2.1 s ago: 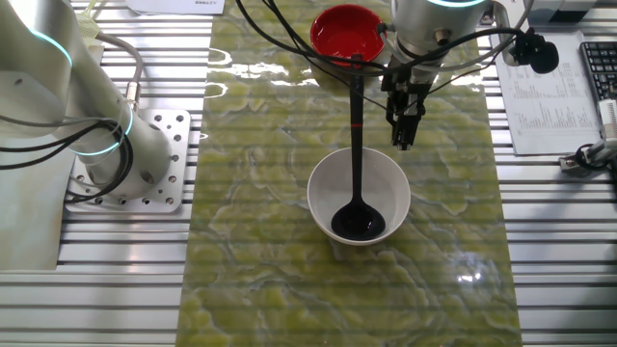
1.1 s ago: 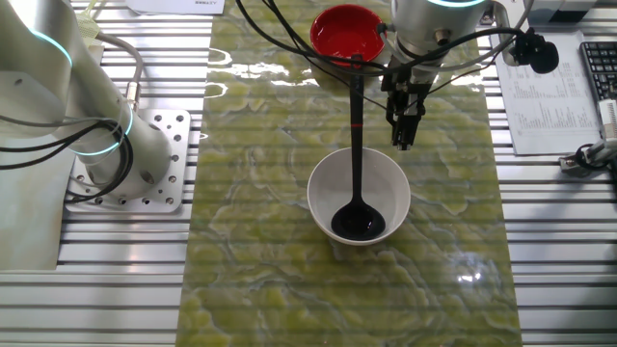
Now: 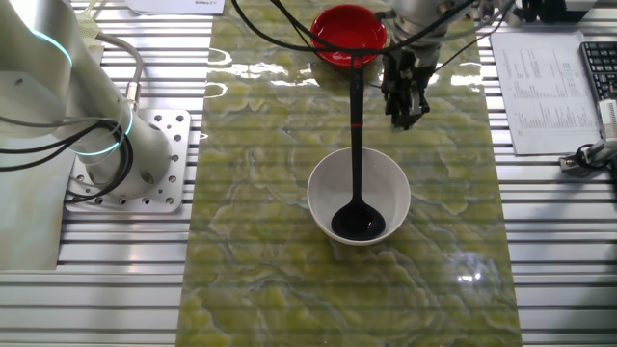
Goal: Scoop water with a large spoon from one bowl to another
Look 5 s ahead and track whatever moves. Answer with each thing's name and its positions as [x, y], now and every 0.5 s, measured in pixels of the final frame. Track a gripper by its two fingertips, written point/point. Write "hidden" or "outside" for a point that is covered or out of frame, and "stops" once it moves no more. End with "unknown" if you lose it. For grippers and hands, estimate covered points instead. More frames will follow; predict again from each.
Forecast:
gripper: [389, 110]/[396, 130] [393, 120]/[393, 120] [394, 119]/[394, 119] [395, 116]/[395, 116] [394, 114]/[394, 114] [393, 115]/[393, 115] [394, 114]/[394, 114] [392, 112]/[392, 112] [394, 109]/[394, 109] [397, 108]/[397, 108] [400, 111]/[400, 111]

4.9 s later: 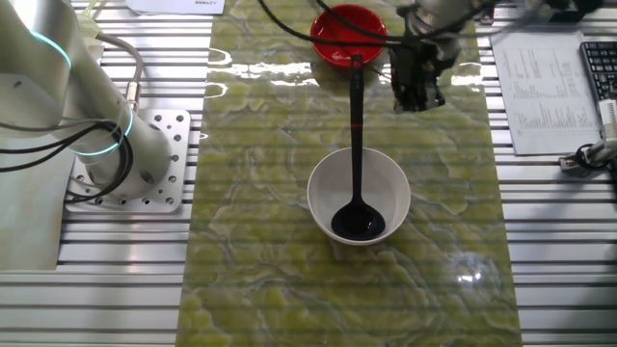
gripper: [398, 109]/[398, 109] [399, 112]/[399, 112] [396, 108]/[403, 112] [388, 106]/[398, 110] [375, 107]/[385, 110] [362, 109]/[379, 111] [358, 109]/[378, 111] [358, 109]/[378, 110] [358, 109]/[378, 111] [358, 109]/[378, 111] [352, 108]/[368, 108]

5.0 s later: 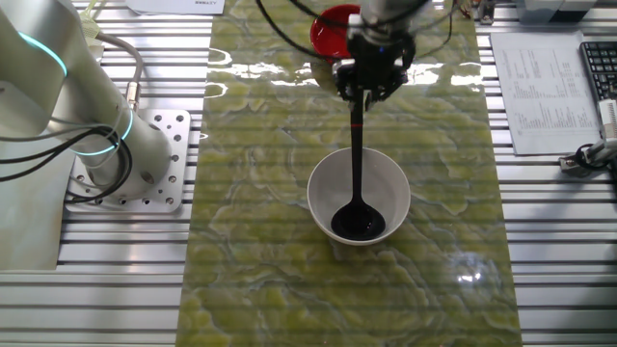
gripper: [355, 108]/[366, 108] [353, 119]/[373, 117] [352, 124]/[374, 122] [350, 114]/[371, 114] [350, 117]/[371, 118] [345, 120]/[366, 121] [343, 117]/[364, 118] [345, 120]/[356, 120] [349, 118]/[359, 118] stops

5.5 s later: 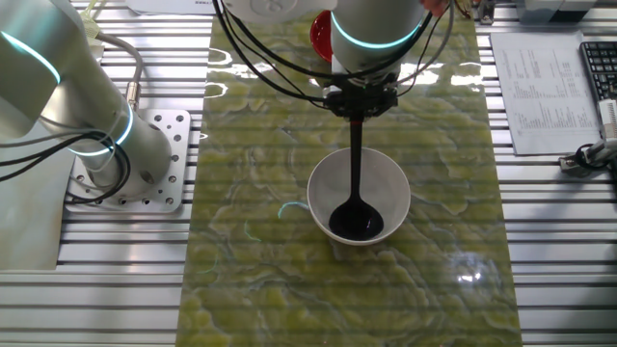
black ladle: [356, 163] [355, 157] [354, 141] [354, 140] [354, 139] [355, 137] [358, 134] [364, 129] [367, 130] [364, 137] [361, 145]
gripper: [350, 118]/[361, 118] [350, 112]/[361, 113] [351, 96]/[361, 97] [347, 86]/[359, 86] [351, 90]/[362, 90] [352, 90]/[364, 90] [356, 85]/[367, 85] [361, 79]/[372, 80] [361, 76]/[372, 76] [351, 89]/[362, 90] [357, 99]/[368, 100]

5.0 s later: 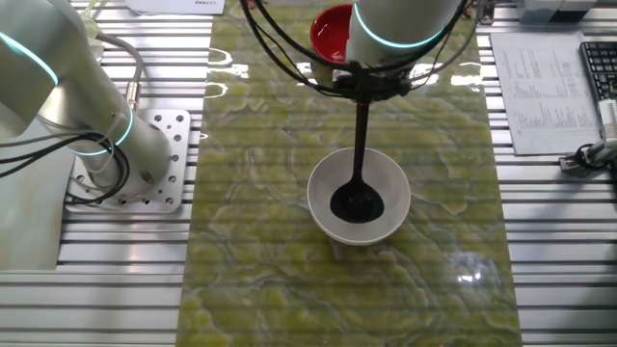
black ladle: [361, 145] [359, 146] [358, 149] [358, 153] [360, 151] [357, 142] [354, 134] [350, 137] [345, 145] [342, 151] [348, 147]
gripper: [357, 99]/[368, 100] [354, 100]/[364, 100] [350, 103]/[360, 103] [352, 110]/[362, 110] [353, 108]/[364, 107] [351, 90]/[362, 89] [347, 86]/[358, 85] [339, 93]/[349, 92] [339, 104]/[349, 104] [335, 108]/[345, 108] [338, 104]/[348, 103]

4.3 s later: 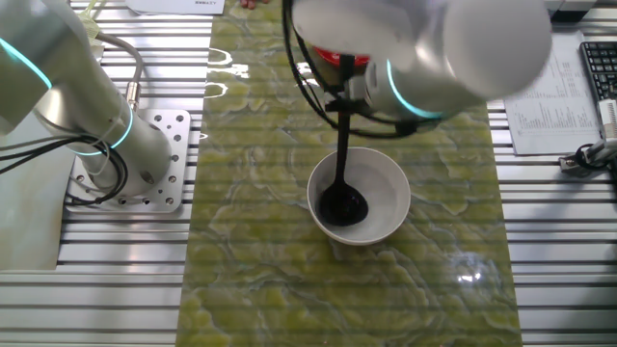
black ladle: [342, 150] [342, 151] [357, 142] [363, 136] [358, 132] [350, 129] [342, 125] [350, 122] [358, 118] [362, 114] [364, 110]
gripper: [336, 108]/[346, 107] [335, 107]/[345, 107] [348, 98]/[357, 97] [350, 91]/[360, 89] [344, 82]/[355, 81] [342, 78]/[353, 77] [336, 75]/[348, 74] [346, 75]/[357, 75] [347, 71]/[359, 71] [357, 60]/[368, 59] [358, 55]/[370, 54]

